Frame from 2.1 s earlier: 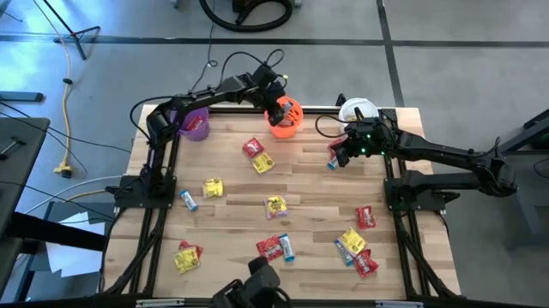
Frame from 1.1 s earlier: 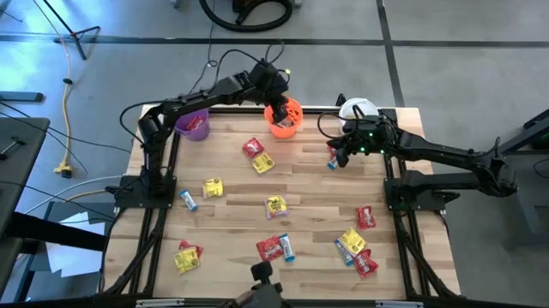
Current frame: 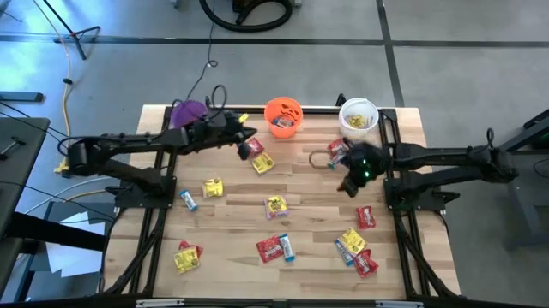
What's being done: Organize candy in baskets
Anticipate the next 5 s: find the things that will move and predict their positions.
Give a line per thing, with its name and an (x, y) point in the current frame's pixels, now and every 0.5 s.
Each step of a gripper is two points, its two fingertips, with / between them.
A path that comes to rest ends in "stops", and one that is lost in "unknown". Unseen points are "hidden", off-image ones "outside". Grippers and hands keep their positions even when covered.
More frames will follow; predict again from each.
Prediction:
red candy packet: (365, 217) (365, 217) (365, 217) (360, 215) (321, 195) (261, 151) (223, 127) (216, 112) (216, 106) (212, 109) (205, 115)
robot's left gripper: (257, 130)/(257, 130) (243, 128)/(243, 128) (243, 136)/(243, 136) (237, 134)/(237, 134) (226, 130)/(226, 130) (209, 126)/(209, 126) (210, 134)/(211, 136) (204, 114)/(211, 121) (211, 111)/(217, 119) (215, 110)/(219, 115) (215, 111)/(215, 111)
robot's right gripper: (338, 191)/(338, 191) (359, 212)/(368, 208) (352, 213)/(365, 209) (360, 214)/(364, 212) (315, 186)/(315, 185) (255, 140)/(255, 140) (223, 117)/(223, 117) (218, 100)/(218, 100) stops

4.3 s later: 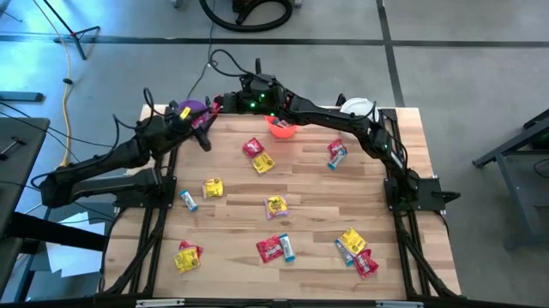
red candy packet: (215, 107) (208, 112) (200, 118) (194, 122) (195, 120) (196, 119) (196, 119) (196, 119) (196, 119) hidden hidden
yellow candy packet: (213, 187) (213, 187) (213, 187) (213, 187) (213, 187) (213, 187) (213, 187) (213, 187) (213, 187) (221, 182) (235, 172)
robot's left gripper: (211, 108)/(216, 115) (217, 112)/(217, 112) (207, 115)/(207, 115) (194, 127)/(194, 127) (193, 122)/(197, 125) (201, 131)/(205, 136) (215, 166)/(217, 170) (219, 174)/(221, 181) (220, 181)/(222, 187) (215, 178)/(218, 187) (215, 180)/(217, 187)
robot's right gripper: (217, 99)/(217, 99) (216, 101)/(218, 101) (219, 94)/(225, 93) (227, 96)/(233, 94) (227, 105)/(232, 102) (233, 122)/(233, 121) (242, 144)/(242, 144) (249, 156)/(249, 156) (267, 159)/(267, 159) (268, 161)/(268, 161) (270, 163)/(270, 163)

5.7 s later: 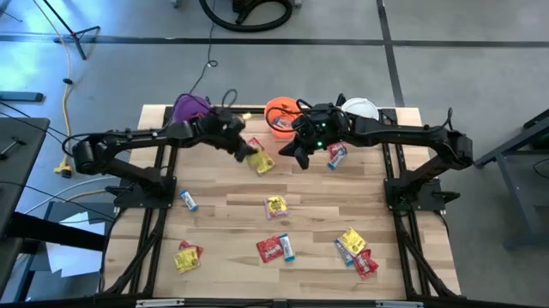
yellow candy packet: (255, 158) (266, 145) (272, 141) (275, 139) (314, 124) (350, 112) (357, 115) (358, 119) stops
red candy packet: (336, 149) (336, 149) (336, 149) (336, 149) (336, 149) (336, 149) (336, 149) hidden hidden hidden (316, 149)
robot's left gripper: (256, 152)/(256, 152) (263, 137)/(263, 137) (270, 135)/(270, 135) (272, 133)/(272, 133) (269, 125)/(271, 128) (270, 128)/(271, 131) (270, 128)/(271, 132) (270, 131)/(271, 134) (267, 138)/(267, 138) stops
robot's right gripper: (280, 152)/(280, 152) (279, 148)/(283, 143) (277, 144)/(281, 140) (279, 141)/(279, 140) (310, 124)/(310, 124) (364, 108)/(364, 108) (353, 116)/(356, 115) (342, 122)/(352, 118) (331, 154)/(340, 149) (330, 153)/(338, 149) (330, 151)/(330, 151)

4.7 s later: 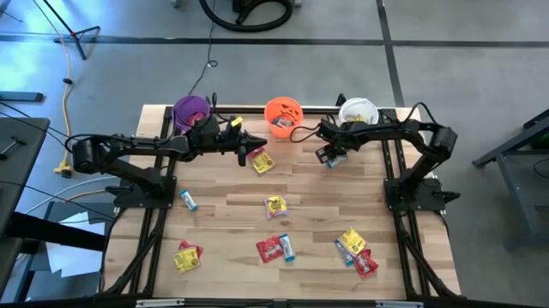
red candy packet: hidden (316, 149) (299, 143) (287, 138) (287, 139) (286, 138) (279, 130) (246, 116) (203, 109) (196, 114) (197, 117)
robot's left gripper: (267, 142)/(267, 142) (267, 142)/(267, 143) (270, 140)/(271, 145) (275, 138)/(277, 142) (285, 136)/(287, 139) (285, 134)/(285, 134) (281, 127)/(281, 127) (246, 111)/(246, 111) (200, 114)/(200, 114) (191, 109)/(192, 109) (194, 111)/(200, 113)
robot's right gripper: (331, 153)/(336, 150) (318, 149)/(319, 149) (290, 144)/(290, 144) (288, 140)/(288, 140) (288, 141)/(288, 141) (287, 144)/(288, 143) (287, 148)/(290, 143) (288, 151)/(292, 145) (289, 147)/(293, 142) stops

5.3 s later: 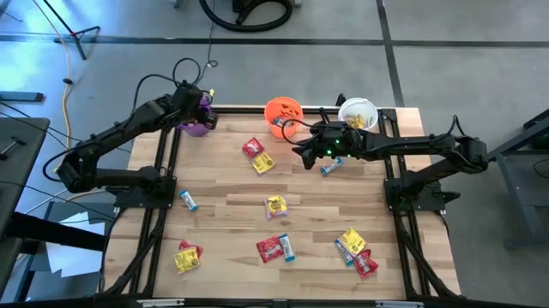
blue candy bar: (331, 166) hidden (331, 166) (333, 164) (318, 143) (291, 108) (284, 121) hidden (283, 122) stops
robot's left gripper: (200, 108)/(206, 111) (230, 117)/(234, 122) (244, 134)/(247, 138) (244, 134)/(247, 138) (245, 136)/(247, 140) (244, 136)/(247, 140) (245, 140)/(248, 144) (244, 143)/(246, 148) (235, 145)/(237, 151) stops
robot's right gripper: (292, 149)/(297, 144) (318, 169)/(323, 163) (331, 168)/(342, 169) (330, 164)/(339, 167) (312, 139)/(313, 139) (286, 108)/(287, 107) (278, 112)/(285, 108) (278, 125)/(280, 124) (274, 183)/(274, 183) (277, 201)/(282, 199) (278, 201)/(286, 198)

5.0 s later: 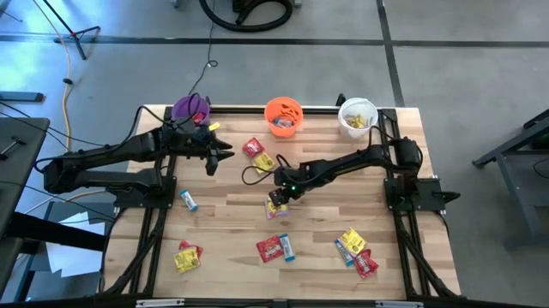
yellow candy packet: (275, 206) (280, 196) (287, 178) (334, 115) (357, 108) (356, 117) hidden (357, 119) stops
yellow candy packet: (352, 241) (352, 241) (352, 241) (352, 241) (352, 241) (352, 241) (352, 241) (352, 241) (351, 234) (342, 195) (332, 157)
robot's right gripper: (278, 201)/(286, 198) (283, 200)/(284, 199) (290, 176)/(290, 175) (339, 113)/(339, 113) (367, 104)/(367, 104) (362, 110)/(370, 109) (337, 162)/(338, 162) (343, 238)/(349, 235) (344, 239)/(354, 231) (344, 229)/(344, 229) (332, 150)/(332, 150)

